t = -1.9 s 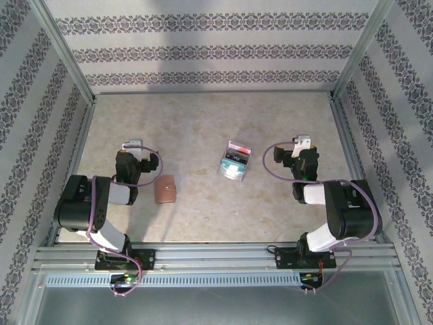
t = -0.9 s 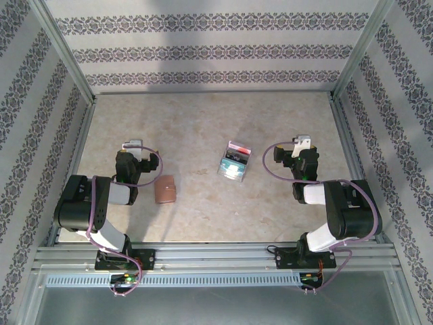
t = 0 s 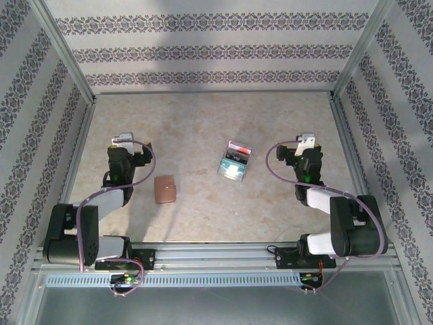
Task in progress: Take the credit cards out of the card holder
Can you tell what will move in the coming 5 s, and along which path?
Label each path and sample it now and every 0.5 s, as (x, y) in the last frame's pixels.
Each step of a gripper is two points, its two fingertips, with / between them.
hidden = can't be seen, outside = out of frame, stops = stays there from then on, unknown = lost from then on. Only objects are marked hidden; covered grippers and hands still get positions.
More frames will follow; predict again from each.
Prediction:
brown leather card holder: (165, 189) (165, 189) (165, 189) (165, 189) (167, 188) (174, 186) (180, 184) (184, 182) (190, 180) (197, 176) (202, 174)
robot's left gripper: (121, 145)/(145, 143) (124, 164)/(146, 155) (146, 188)/(161, 182) (154, 197)/(168, 193) (158, 195)/(170, 192) (168, 189)/(176, 187) (170, 190)/(176, 188) (178, 186)/(180, 186) (184, 183)/(185, 183) (191, 180)/(191, 180) (194, 179)/(195, 179)
robot's right gripper: (284, 142)/(308, 144) (290, 142)/(314, 147) (285, 151)/(309, 158) (282, 156)/(306, 164) (282, 156)/(305, 165) (278, 156)/(301, 164) (271, 156)/(294, 163) (246, 165)/(266, 171) (218, 170)/(235, 175) (204, 171)/(218, 176) (197, 164)/(206, 169)

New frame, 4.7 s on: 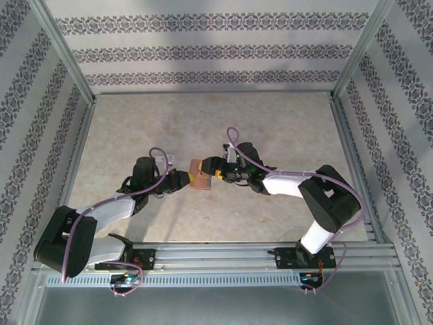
brown leather card holder: (200, 175) (203, 174) (206, 172) (208, 167) (206, 165) (203, 163) (199, 165) (195, 169) stops
robot's left gripper: (193, 178)/(193, 178) (195, 178)/(197, 178) (197, 177)/(201, 174) (200, 174)/(203, 173) (205, 171)/(206, 170) (204, 169)/(204, 169) (189, 171)/(191, 172) (191, 174)/(192, 175) stops
robot's right gripper: (200, 167)/(212, 173) (199, 164)/(204, 167) (203, 162)/(205, 163) (205, 157)/(207, 158) (204, 155)/(205, 156) (208, 151)/(212, 154) (214, 159)/(221, 161) (201, 166)/(208, 167) (198, 168)/(207, 169) (194, 170)/(203, 171) (194, 169)/(202, 170)

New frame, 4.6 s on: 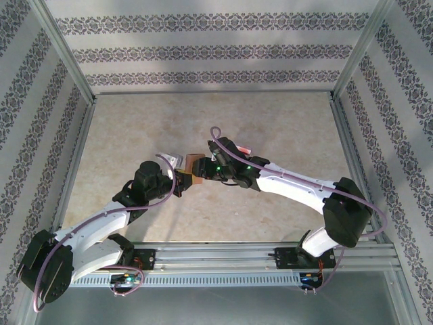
brown leather card holder: (194, 169) (194, 169) (194, 169) (194, 170) (194, 170) (195, 169) (196, 169) (199, 169) (201, 169) (203, 177) (207, 185)
robot's left gripper: (192, 174)/(194, 175) (192, 175)/(194, 176) (192, 175)/(193, 176) (192, 176)/(194, 177) (192, 176)/(194, 176) (192, 176)/(194, 176) (193, 175)/(195, 176) (195, 175)/(196, 176) (198, 175)/(199, 176) (196, 177)/(207, 181) (200, 178)/(206, 179)
robot's right gripper: (194, 169)/(202, 171) (195, 169)/(202, 170) (197, 170)/(200, 171) (198, 171)/(202, 171) (208, 170)/(211, 170) (211, 168)/(219, 169) (208, 169)/(217, 169) (208, 169)/(214, 169) (212, 170)/(212, 170) stops

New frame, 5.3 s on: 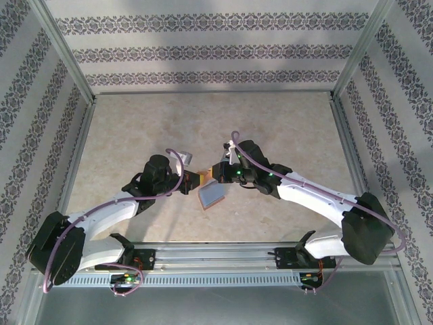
brown leather card holder: (210, 189) (209, 186) (212, 184) (212, 187) (212, 188) (211, 189) (213, 188) (221, 177) (229, 154) (231, 143) (228, 141)
robot's left gripper: (203, 177)/(203, 177) (202, 176)/(202, 176) (208, 176)/(208, 176) (208, 178)/(208, 178) (208, 178)/(208, 178) (209, 180)/(209, 180) (210, 182)/(210, 182) (206, 163)/(210, 185) (193, 158)/(207, 168) (200, 156)/(212, 164) (209, 154)/(213, 158)
robot's right gripper: (212, 172)/(212, 172) (217, 170)/(230, 161) (220, 187)/(231, 170) (221, 185)/(230, 165) (239, 188)/(248, 165) (228, 192)/(232, 168) (217, 191)/(218, 182) (225, 177)/(225, 176) (236, 149)/(237, 149) (233, 143)/(234, 142) (232, 141)/(233, 141)

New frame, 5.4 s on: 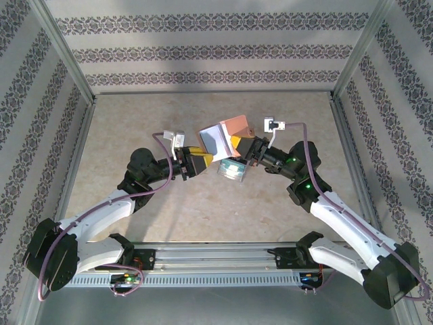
brown leather card holder: (225, 139) (225, 141) (225, 142) (226, 145) (227, 148) (227, 150) (224, 151) (222, 152) (218, 153) (215, 158) (211, 166)
robot's left gripper: (210, 153)/(213, 157) (210, 155)/(210, 157) (210, 158)/(210, 158) (209, 163)/(209, 163) (212, 157)/(213, 160) (211, 157)/(213, 159) (209, 158)/(210, 158) (208, 159)/(208, 159) (206, 157)/(209, 160) (207, 159)/(209, 160) (202, 168)/(203, 168)
robot's right gripper: (231, 139)/(232, 138) (231, 139)/(232, 139) (227, 142)/(229, 142) (226, 151)/(231, 149) (225, 152)/(226, 151) (224, 151)/(226, 150) (223, 152)/(226, 151) (214, 158)/(225, 153) (220, 154)/(222, 153) (217, 157)/(221, 155) (237, 159)/(247, 158)

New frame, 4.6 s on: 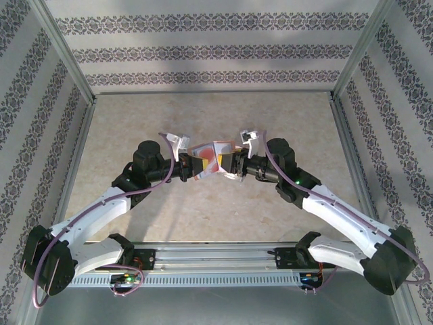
brown leather card holder: (214, 159) (210, 167) (209, 177) (212, 188) (214, 196) (214, 201) stops
robot's left gripper: (207, 161)/(208, 161) (201, 169)/(203, 170) (202, 177)/(204, 178) (206, 189)/(208, 189) (207, 197)/(209, 197) (198, 195)/(206, 196) (186, 185)/(193, 186) (192, 198)/(195, 198) (197, 199)/(198, 199) (200, 200)/(201, 200) (201, 200)/(201, 200)
robot's right gripper: (218, 157)/(223, 155) (235, 162)/(243, 160) (222, 169)/(229, 167) (216, 182)/(222, 180) (221, 193)/(224, 193) (223, 199)/(227, 199) (222, 199)/(227, 199) (223, 193)/(229, 193) (214, 192)/(221, 193) (211, 196)/(217, 197) (213, 198)/(219, 199)

